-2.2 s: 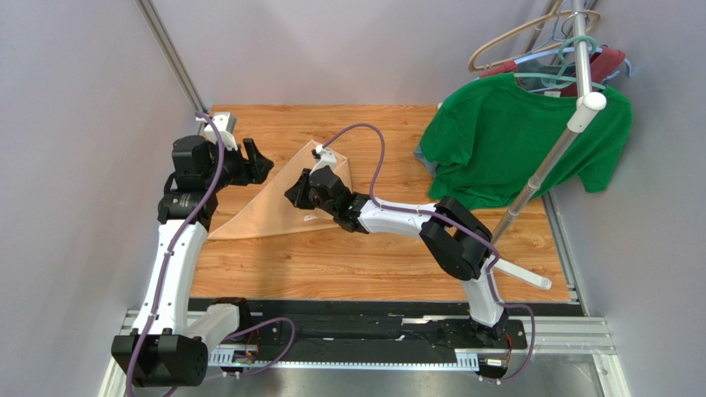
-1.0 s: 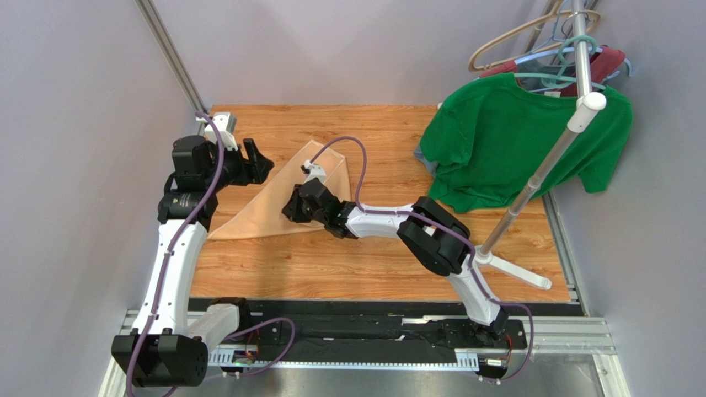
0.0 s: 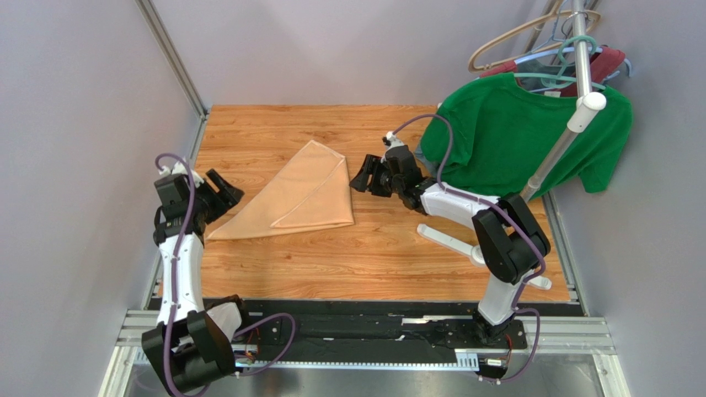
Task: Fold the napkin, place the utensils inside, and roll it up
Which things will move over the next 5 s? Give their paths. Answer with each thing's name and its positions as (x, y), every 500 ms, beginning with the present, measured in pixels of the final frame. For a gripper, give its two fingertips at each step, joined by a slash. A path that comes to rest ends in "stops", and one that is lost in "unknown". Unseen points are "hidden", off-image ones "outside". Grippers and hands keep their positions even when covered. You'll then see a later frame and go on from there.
robot's left gripper: (226, 204)/(243, 192) (211, 223)/(227, 205) (216, 232)/(230, 213) (214, 241)/(227, 220) (210, 253)/(219, 232) (205, 251)/(209, 235) (205, 245)/(207, 233) (205, 243)/(206, 234) (205, 245)/(209, 230) (209, 245)/(213, 231) (210, 240)/(212, 231)
robot's right gripper: (350, 184)/(365, 187) (344, 211)/(357, 213) (346, 215)/(352, 216) (348, 216)/(352, 217) (345, 213)/(355, 215) (352, 208)/(363, 211) stops

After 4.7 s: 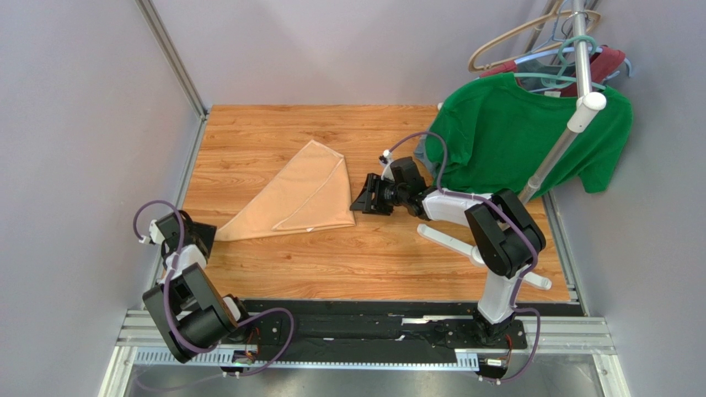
peach cloth napkin: (293, 198) (293, 198) (296, 198) (306, 193) (315, 191) (322, 191) stops
robot's left gripper: (209, 243)/(212, 230) (211, 237)/(212, 234) (214, 223)/(214, 223) (258, 181)/(258, 181) (326, 170)/(326, 170) (360, 186)/(360, 186) (349, 198)/(349, 198) (327, 193)/(352, 203) (285, 225)/(311, 223) (284, 222)/(309, 216) (286, 225)/(307, 219)
robot's right gripper: (352, 207)/(362, 210) (351, 206)/(362, 209) (355, 206)/(366, 209) (362, 210)/(373, 213) (367, 213)/(378, 217) (371, 214)/(381, 217) (371, 214)/(382, 218) (372, 215)/(382, 219) (372, 214)/(382, 218) (367, 206)/(377, 210) (361, 209)/(368, 212)

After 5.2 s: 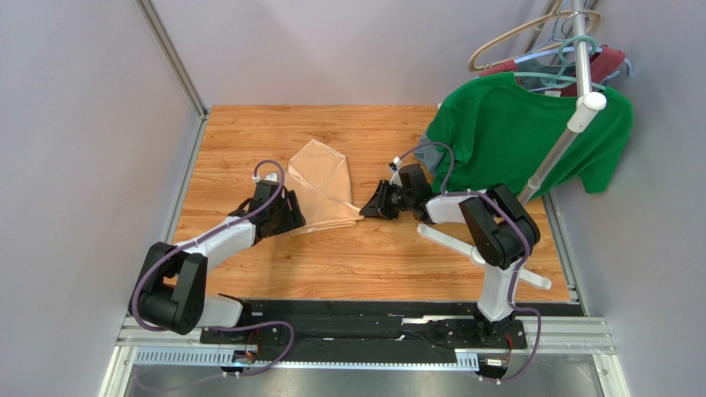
robot's left gripper: (285, 226)/(303, 220) (282, 227)/(293, 223) (275, 230)/(291, 223) (277, 231)/(297, 222) (277, 230)/(297, 221) (275, 218)/(298, 211) (286, 211)/(311, 209) (295, 205)/(318, 204) (297, 206)/(319, 206) (299, 208)/(321, 208) (304, 209)/(326, 210)
robot's right gripper: (360, 212)/(364, 213) (355, 214)/(356, 214) (349, 216)/(351, 217) (347, 214)/(356, 218) (349, 212)/(358, 216) (346, 215)/(354, 219) (344, 213)/(353, 217) (342, 205)/(352, 209) (341, 208)/(351, 211) stops

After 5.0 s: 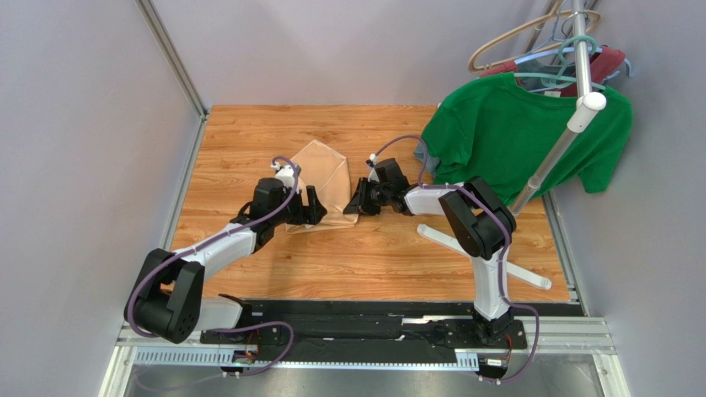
peach cloth napkin: (320, 191) (324, 192) (332, 192) (340, 192) stops
robot's left gripper: (304, 209)/(326, 210) (312, 211)/(333, 216) (321, 216)/(342, 224) (320, 219)/(342, 231) (319, 218)/(342, 231) (315, 220)/(338, 234) (311, 219)/(335, 232) (311, 218)/(335, 230) (329, 216)/(351, 232) (336, 219)/(356, 236) (340, 221)/(359, 239)
robot's right gripper: (345, 212)/(348, 212) (350, 211)/(351, 211) (364, 211)/(365, 211) (365, 211)/(379, 213) (366, 212)/(382, 214) (366, 213)/(381, 215) (365, 214)/(380, 216) (364, 215)/(378, 218) (362, 217)/(376, 221) (370, 223)/(372, 223) (373, 220)/(373, 220)

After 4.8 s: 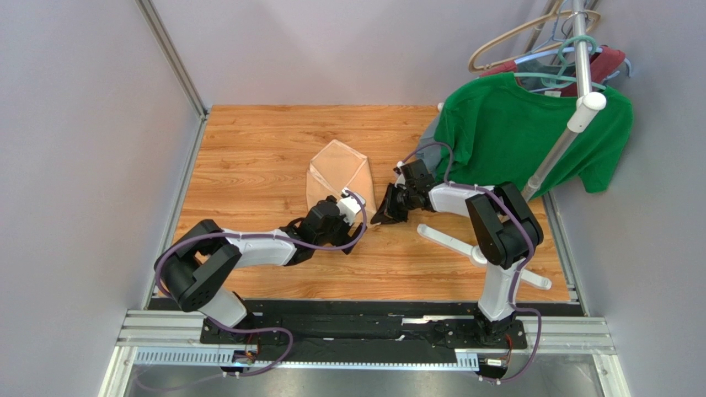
peach cloth napkin: (340, 190) (341, 188) (341, 187) (342, 187) (345, 188) (351, 189) (356, 194) (352, 203) (348, 209) stops
robot's left gripper: (339, 218)/(359, 236) (340, 220)/(359, 238) (342, 216)/(361, 235) (345, 213)/(363, 230) (353, 220)/(354, 222) (363, 223)/(363, 223) (367, 227)/(367, 227) (358, 236)/(358, 236) (353, 243)/(353, 243) stops
robot's right gripper: (373, 221)/(373, 221) (372, 218)/(372, 218) (373, 217)/(373, 217) (374, 216)/(374, 216) (375, 215)/(375, 215) (375, 208)/(383, 216) (393, 213)/(405, 222) (385, 228)/(398, 229) (360, 251)/(371, 235) (355, 263)/(361, 243) (353, 252)/(358, 234)

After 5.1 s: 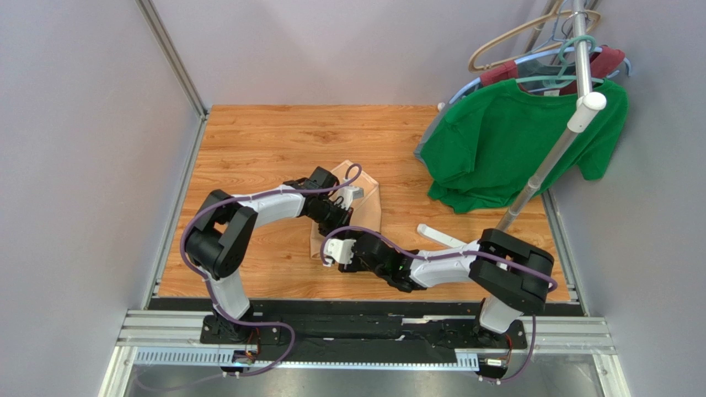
robot's left gripper: (349, 247)/(349, 247) (349, 248)/(349, 248) (343, 243)/(349, 246) (324, 221)/(341, 225) (299, 213)/(319, 213) (316, 217)/(332, 223) (332, 226)/(347, 237) (332, 233)/(347, 244) (334, 237)/(348, 249) (339, 243)/(345, 247) (343, 244)/(343, 244)
robot's right gripper: (354, 252)/(358, 234) (352, 250)/(354, 241) (353, 246)/(353, 245) (352, 250)/(352, 249) (353, 256)/(353, 255) (354, 250)/(354, 249) (354, 250)/(355, 249) (355, 249)/(355, 249) (355, 248)/(355, 248) stops

